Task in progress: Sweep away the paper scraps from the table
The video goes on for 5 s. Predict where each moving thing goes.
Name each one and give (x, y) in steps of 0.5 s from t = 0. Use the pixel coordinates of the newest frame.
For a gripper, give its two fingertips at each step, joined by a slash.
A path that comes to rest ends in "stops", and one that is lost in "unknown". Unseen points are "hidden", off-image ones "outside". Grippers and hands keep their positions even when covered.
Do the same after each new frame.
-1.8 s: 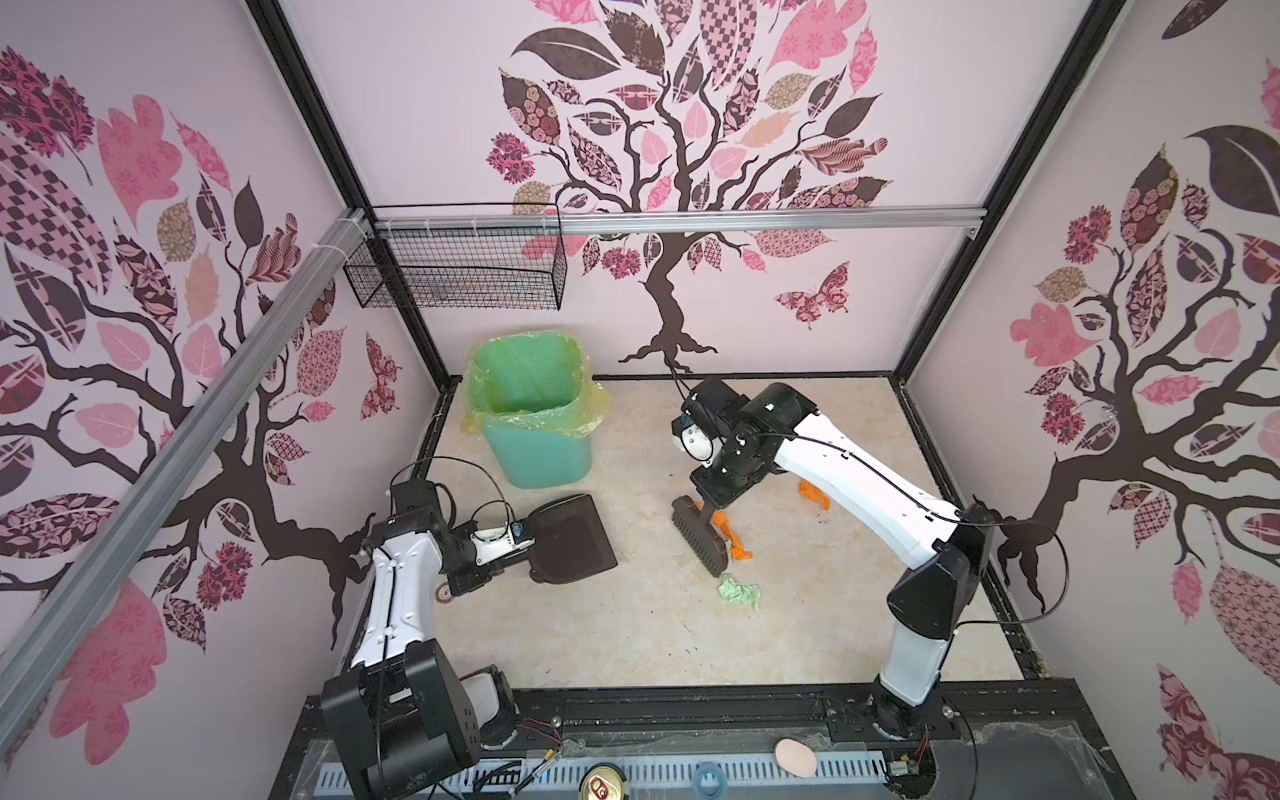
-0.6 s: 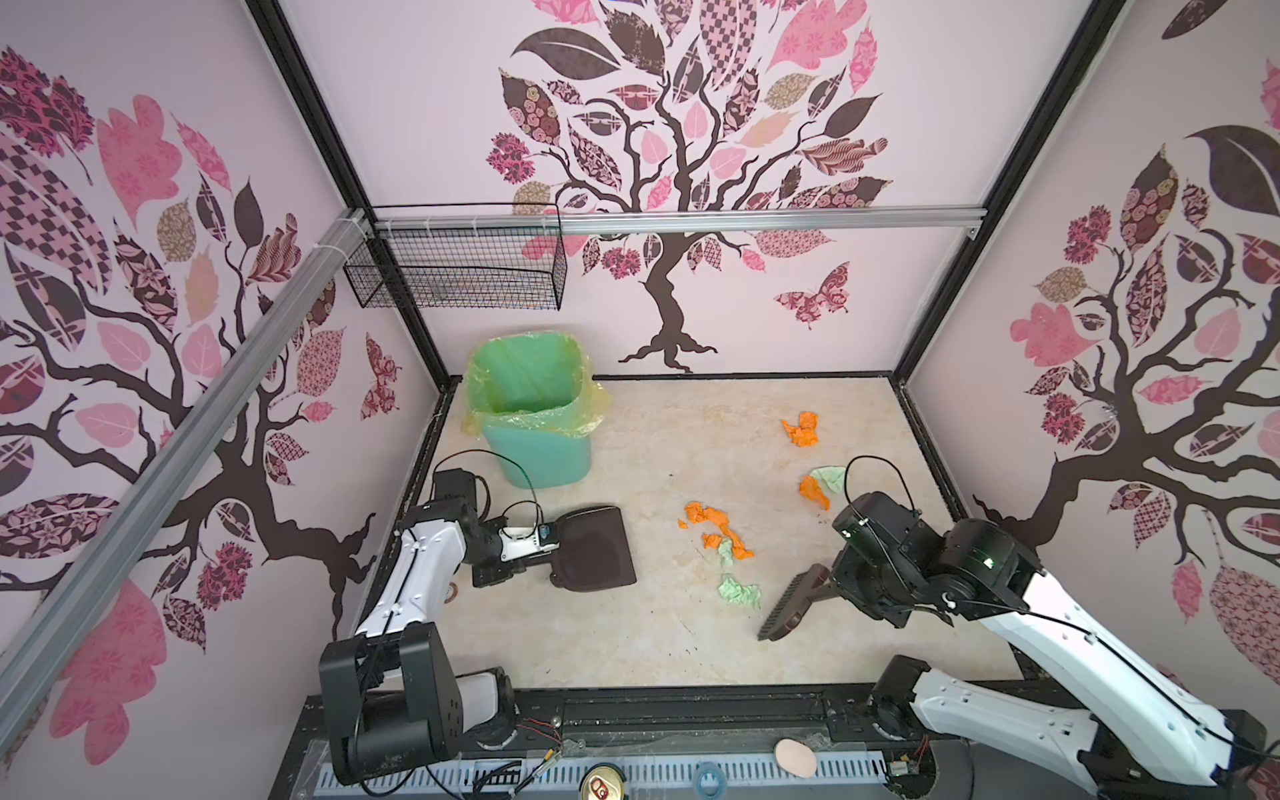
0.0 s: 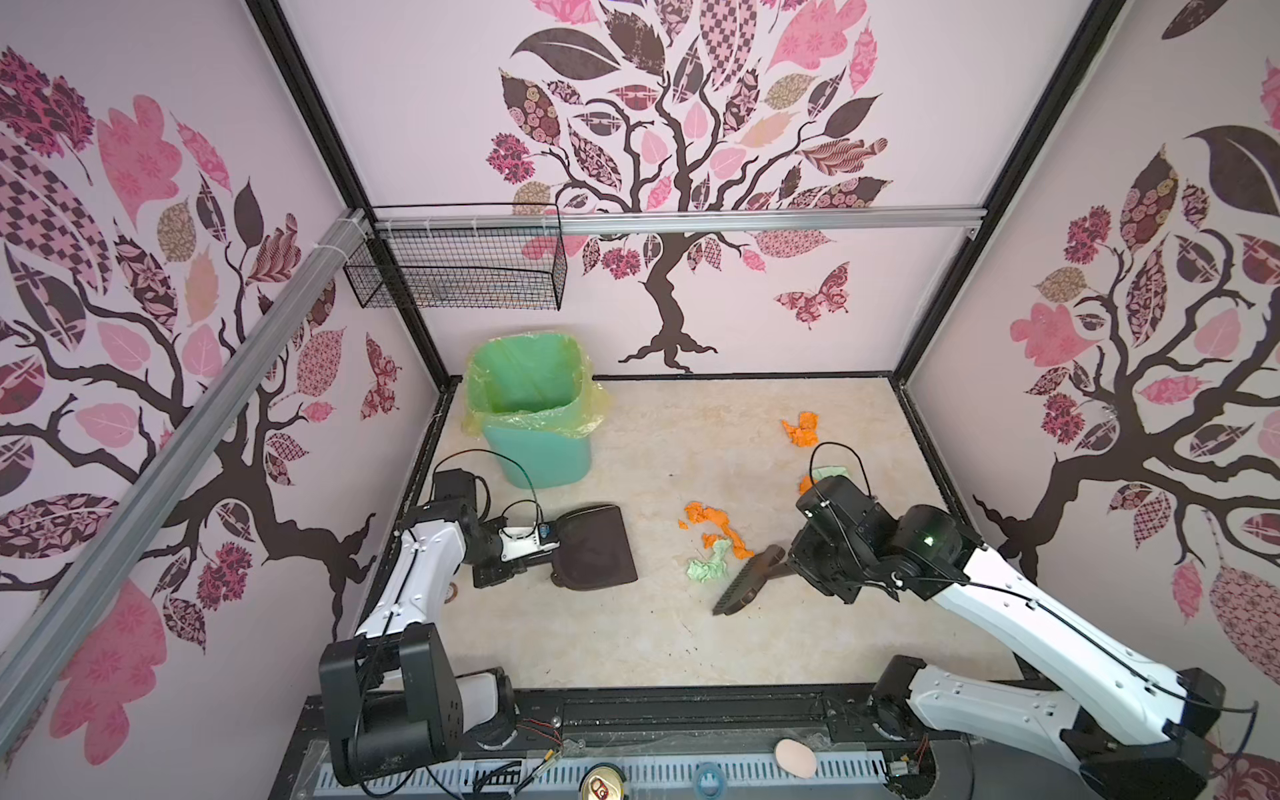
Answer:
dark brown dustpan: (588, 548) (600, 562) (608, 550) (616, 548) (622, 548) (624, 548) (624, 560) (624, 572) (623, 578) (617, 560) (612, 542)
dark brown hand brush: (758, 576) (778, 534) (798, 512) (750, 520) (688, 534) (666, 526) (667, 540) (667, 555) (674, 557) (704, 510) (734, 464)
twisted orange paper scrap: (704, 514) (704, 514) (704, 514) (704, 514) (658, 508) hidden hidden hidden hidden hidden (660, 494)
long orange paper scrap: (730, 542) (730, 538) (730, 538) (730, 538) (674, 544) (648, 542) (645, 548) (642, 553) (638, 554) (628, 535) (618, 516)
crumpled green paper scrap: (708, 566) (708, 566) (708, 566) (708, 566) (680, 578) (680, 588) (669, 587) (659, 587) (647, 583) (635, 570) (622, 556)
robot's left gripper: (520, 555)/(522, 568) (536, 557)/(536, 570) (546, 539)/(545, 552) (556, 537)/(555, 551) (562, 538)/(561, 551) (564, 539)/(564, 552) (558, 554)/(558, 568) (550, 570)/(550, 584) (559, 579)/(558, 593) (552, 557)/(553, 570) (548, 548)/(549, 561)
robot's right gripper: (788, 561)/(799, 569) (792, 508)/(805, 509) (790, 479)/(802, 475) (736, 490)/(747, 484) (682, 503)/(693, 497) (665, 489)/(677, 484) (748, 540)/(761, 535) (716, 544)/(729, 539) (655, 530)/(668, 526) (655, 518)/(669, 514) (722, 440)/(734, 435)

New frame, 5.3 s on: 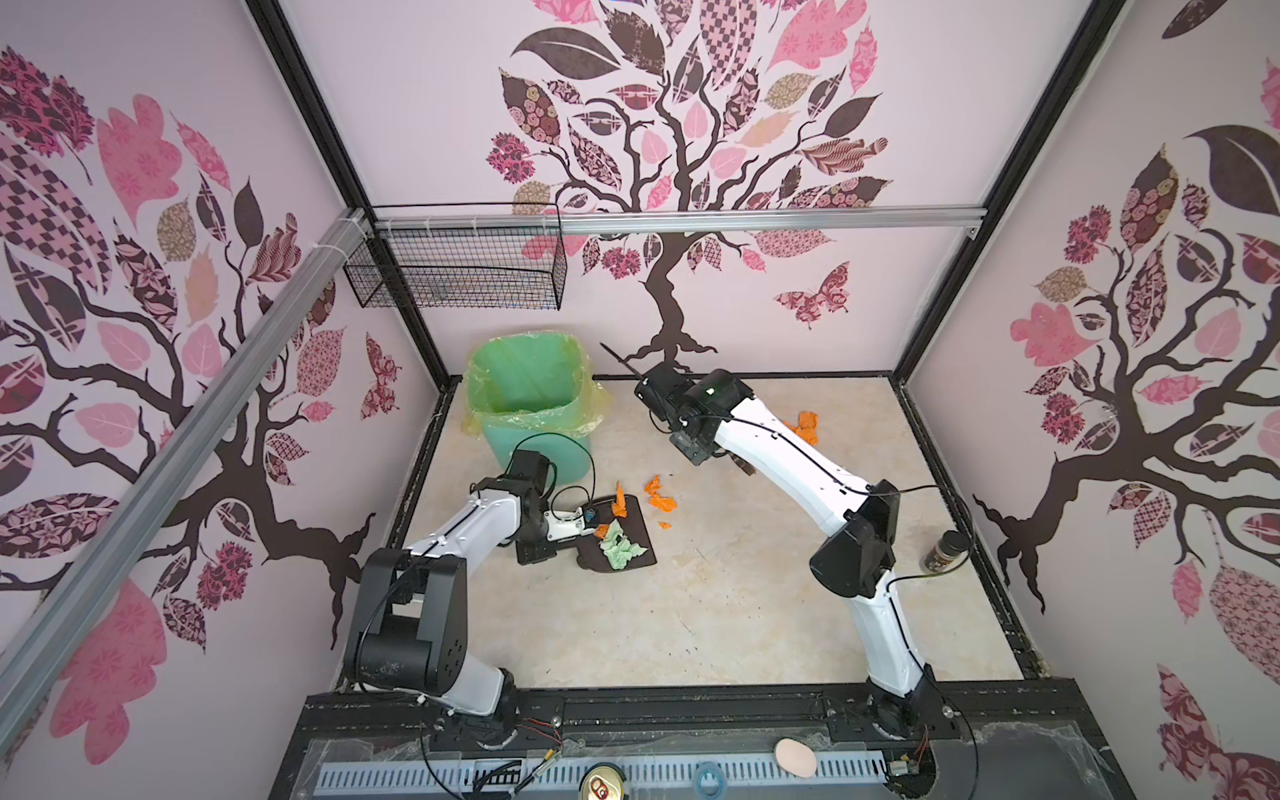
dark brown dustpan: (610, 534) (610, 534) (610, 534) (611, 534) (607, 526) (596, 521) (578, 503) (554, 454) (529, 406) (515, 385) (505, 374)
dark brown hand brush: (728, 454) (671, 493) (644, 518) (641, 512) (671, 502) (705, 503) (717, 509) (714, 516) (711, 523) (705, 531) (700, 539)
twisted orange paper scrap: (660, 494) (643, 504) (625, 519) (618, 525) (614, 517) (607, 512) (593, 493) (570, 446) (547, 399) (533, 379) (525, 370)
long orange paper scrap: (614, 510) (611, 516) (604, 524) (601, 522) (595, 508) (584, 500) (568, 479) (544, 432) (519, 385) (506, 366) (500, 358)
crumpled green paper scrap: (620, 548) (620, 548) (616, 550) (614, 551) (610, 542) (600, 538) (582, 521) (559, 473) (535, 426) (522, 404) (514, 393)
robot's left gripper: (546, 540)/(548, 553) (546, 541)/(548, 553) (546, 541)/(548, 553) (547, 541)/(549, 553) (543, 536)/(545, 548) (529, 542)/(531, 556) (498, 523)/(500, 539) (475, 482)/(478, 498) (444, 417)/(448, 431) (433, 397)/(437, 410) (423, 384)/(426, 397)
robot's right gripper: (707, 437)/(715, 428) (657, 480)/(663, 470) (631, 501)/(638, 490) (625, 503)/(634, 495) (677, 473)/(690, 465) (711, 494)/(723, 488) (723, 500)/(736, 494) (721, 504)/(733, 498) (716, 512)/(728, 506) (713, 526)/(724, 520) (706, 528)/(717, 522)

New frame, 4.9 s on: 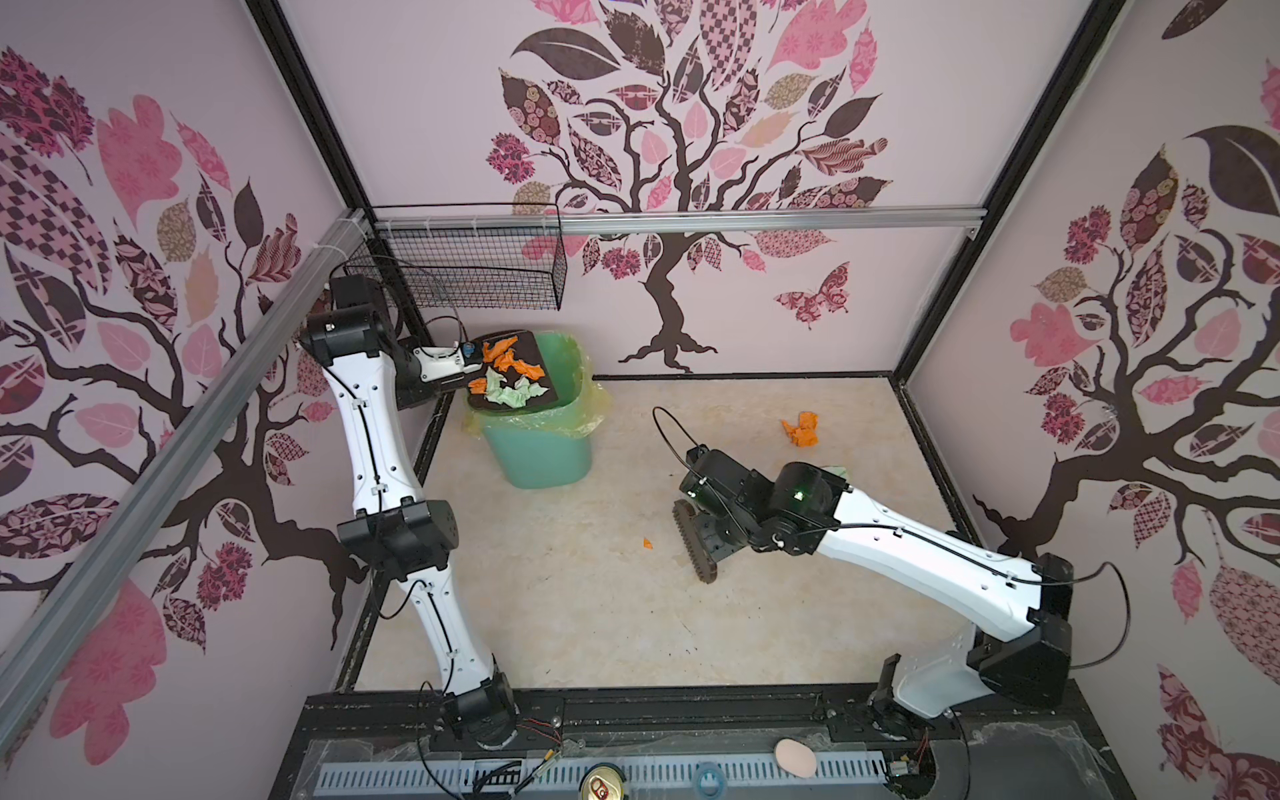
dark brown dustpan: (506, 374) (500, 374) (494, 365) (488, 356) (528, 450) (555, 535) (557, 553) (563, 562) (568, 570) stops
dark brown hand brush: (700, 538) (702, 542) (702, 541) (702, 540) (708, 527) (662, 523) (658, 499) (708, 455) (758, 410) (816, 374) (828, 397)
robot's left gripper: (424, 381)/(428, 395) (425, 365)/(426, 379) (430, 348)/(429, 363) (411, 328)/(412, 344) (417, 406)/(421, 424) (480, 568)/(482, 583) (490, 577)/(493, 590) (489, 572)/(491, 585) (504, 571)/(503, 584) stops
robot's right gripper: (706, 528)/(718, 522) (707, 532)/(718, 526) (708, 533)/(719, 527) (708, 533)/(719, 527) (711, 526)/(722, 521) (697, 478)/(708, 476) (653, 513)/(663, 512) (714, 511)/(723, 512) (782, 398)/(795, 397) (798, 382)/(806, 375) (789, 411)/(795, 403)

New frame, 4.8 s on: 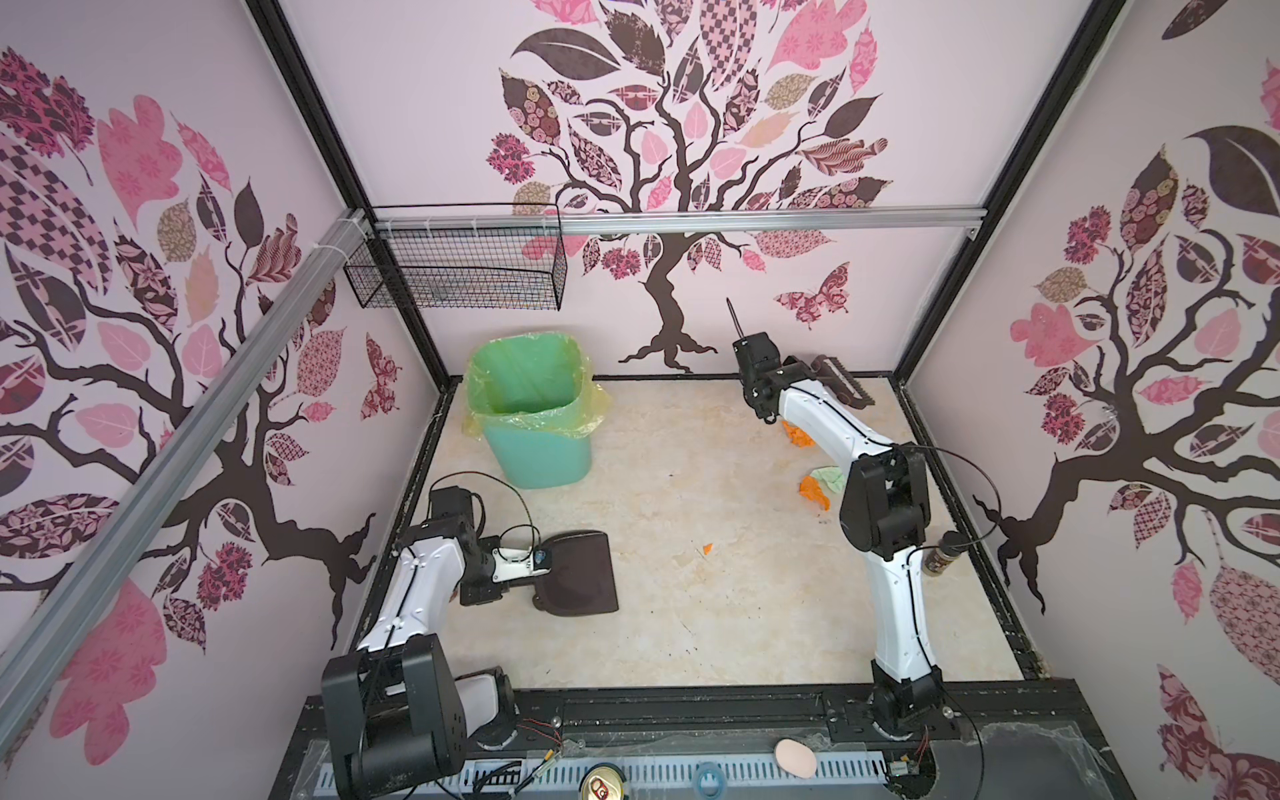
dark brown dustpan: (572, 572) (572, 572) (572, 570) (572, 570) (575, 570) (581, 567) (587, 557) stops
dark brown hand brush: (834, 382) (818, 420) (771, 458) (712, 506) (776, 445) (839, 484) (796, 507) (707, 524) (682, 494) (670, 481) (655, 505)
lumpy orange paper scrap: (802, 430) hidden hidden hidden (670, 512) (670, 512) (667, 513) (658, 514) (650, 516) hidden hidden
oval orange paper wad: (814, 492) (814, 492) (809, 499) (808, 502) (808, 502) (808, 502) (769, 526) (713, 566) (692, 576) stops
small green paper scrap: (830, 478) (830, 478) hidden (830, 488) hidden (830, 488) (776, 509) (690, 542) (672, 550) (672, 550) hidden
robot's left gripper: (504, 574)/(504, 588) (504, 573)/(504, 587) (504, 572)/(505, 586) (504, 572)/(505, 586) (507, 572)/(507, 586) (516, 563)/(515, 577) (528, 550)/(527, 563) (532, 545)/(532, 559) (532, 545)/(532, 559) (521, 545)/(521, 558) (519, 548)/(520, 561)
robot's right gripper: (803, 383)/(810, 375) (788, 414)/(794, 406) (758, 462)/(763, 452) (706, 526)/(707, 513) (811, 426)/(819, 417) (831, 469)/(840, 462) (769, 485)/(778, 477) (687, 509)/(696, 501) (681, 458)/(689, 448) (643, 479)/(642, 468) (645, 515)/(643, 503)

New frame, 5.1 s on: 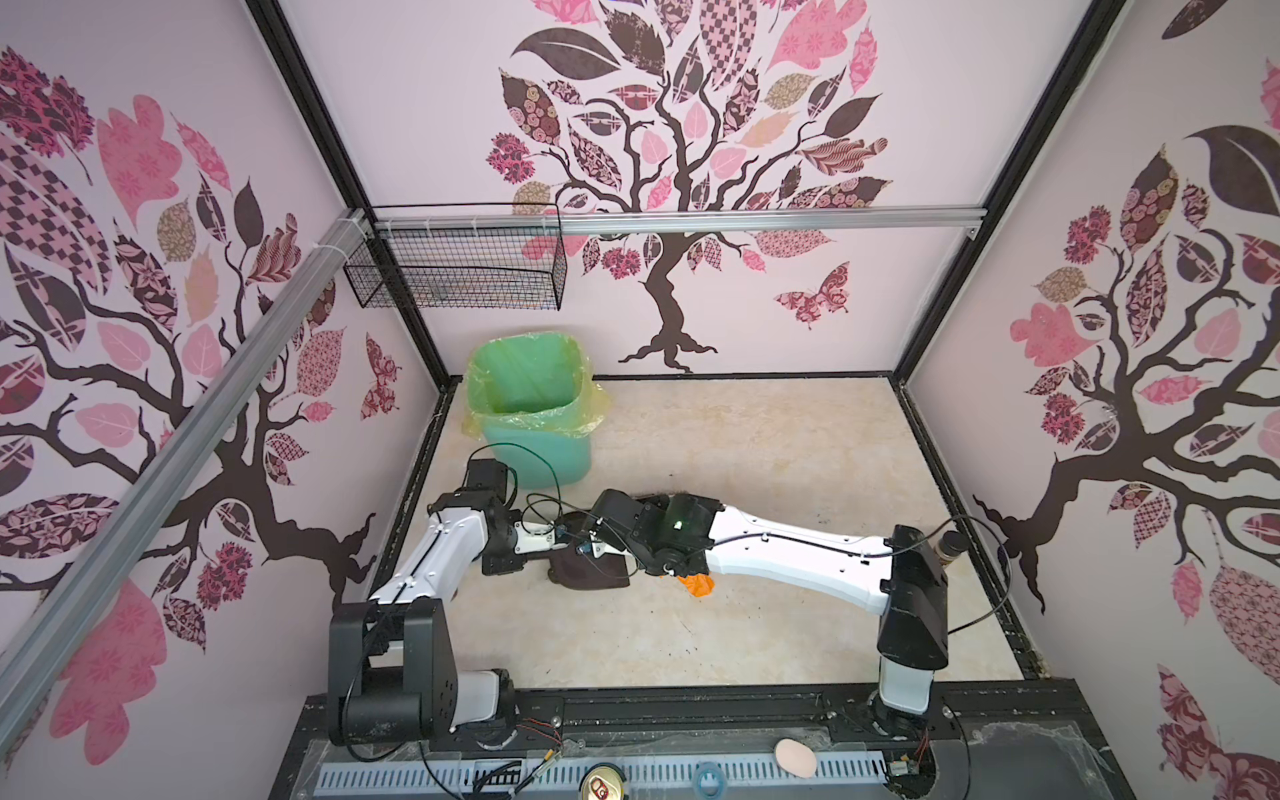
dark brown dustpan: (584, 550) (590, 551) (593, 549) (596, 546) (597, 546) (592, 543) (586, 538) (580, 519) (560, 474) (536, 424) (520, 388)
dark brown hand brush: (652, 510) (733, 499) (726, 517) (674, 532) (657, 530) (713, 548) (744, 572) (736, 567) (728, 564) (722, 564) (711, 559)
lumpy orange paper scrap: hidden (654, 520) (654, 520) (635, 521) (606, 522) (600, 520) (591, 515) (582, 496) (562, 455) (540, 411) (522, 378)
oval orange paper wad: (692, 576) (692, 576) (692, 576) (678, 581) (661, 590) stops
small green paper scrap: hidden (672, 550) (672, 550) (651, 559) (620, 571) (617, 567) (613, 563) (608, 545) (589, 498) (567, 446) (551, 408)
robot's left gripper: (519, 548)/(520, 561) (530, 549)/(529, 562) (529, 541)/(529, 554) (534, 541)/(533, 553) (537, 541)/(536, 554) (527, 536)/(527, 549) (520, 543)/(520, 557) (504, 521)/(505, 536) (471, 464)/(472, 479) (452, 417)/(454, 431) (445, 394)/(448, 407)
robot's right gripper: (646, 523)/(644, 511) (729, 448)/(740, 441) (714, 500)/(725, 494) (655, 502)/(666, 497) (639, 502)/(651, 498) (725, 508)/(738, 505) (741, 541)/(754, 538) (737, 537)/(750, 534) (728, 539)/(740, 535) (722, 539)/(735, 536) (718, 544)/(730, 540)

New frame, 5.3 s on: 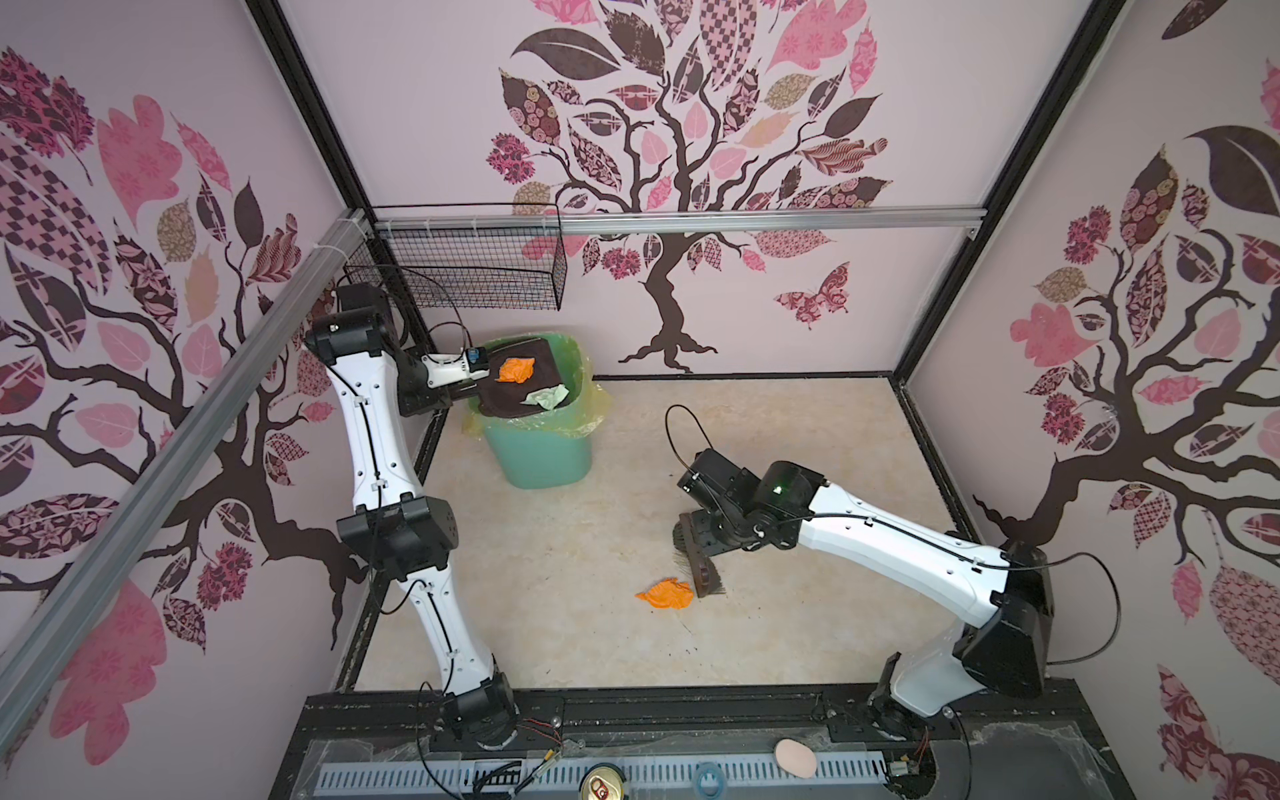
dark brown dustpan: (516, 378) (500, 378) (513, 363) (498, 356) (496, 392) (554, 578) (560, 602) (564, 600) (567, 598) (569, 596) (586, 574)
dark brown hand brush: (700, 552) (700, 550) (696, 546) (697, 546) (719, 546) (766, 576) (741, 582) (709, 584) (673, 587) (617, 595) (643, 583)
lumpy orange paper scrap: (516, 370) (510, 376) (556, 386) hidden hidden hidden hidden hidden hidden hidden hidden
oval orange paper wad: (666, 594) (666, 594) (666, 594) (666, 594) (666, 594) (666, 594) (662, 594) (658, 594) (643, 595) (589, 597) (592, 574)
robot's left gripper: (438, 390)/(442, 403) (419, 378)/(421, 391) (441, 346)/(440, 361) (420, 329)/(419, 344) (398, 393)/(401, 412) (473, 569)/(472, 586) (485, 597)/(480, 612) (491, 583)/(487, 597) (504, 581)/(501, 596) (504, 582)/(502, 597) (518, 569)/(518, 583)
robot's right gripper: (705, 539)/(716, 535) (703, 536)/(715, 533) (704, 537)/(716, 533) (705, 536)/(717, 533) (724, 528)/(736, 525) (759, 548)/(772, 543) (736, 548)/(749, 543) (715, 550)/(727, 545) (654, 560)/(667, 555) (604, 568)/(617, 563) (631, 560)/(644, 555)

